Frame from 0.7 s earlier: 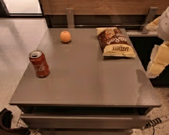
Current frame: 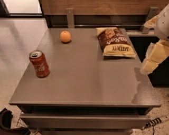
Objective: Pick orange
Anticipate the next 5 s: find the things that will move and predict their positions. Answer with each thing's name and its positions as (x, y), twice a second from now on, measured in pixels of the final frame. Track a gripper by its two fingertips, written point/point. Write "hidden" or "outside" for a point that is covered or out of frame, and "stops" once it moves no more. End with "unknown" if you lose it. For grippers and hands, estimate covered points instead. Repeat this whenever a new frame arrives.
robot gripper: (143, 72)/(144, 25) (120, 65)/(131, 24) (98, 57)/(117, 24) (87, 44)/(110, 15) (79, 33)/(106, 11) (75, 35)/(98, 14) (69, 40)/(89, 21) (64, 44)/(81, 27) (60, 43)/(78, 28) (57, 43)/(71, 30) (57, 41)/(63, 35)

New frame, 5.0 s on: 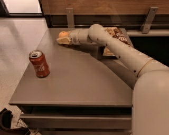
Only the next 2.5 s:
orange: (64, 37) (63, 37) (63, 37) (62, 36) (65, 27) (67, 19)
robot gripper: (57, 41)/(63, 35) (57, 40)/(62, 35) (56, 40)/(61, 35) (56, 39)/(61, 34) (58, 30)/(64, 24) (60, 23)/(67, 16)

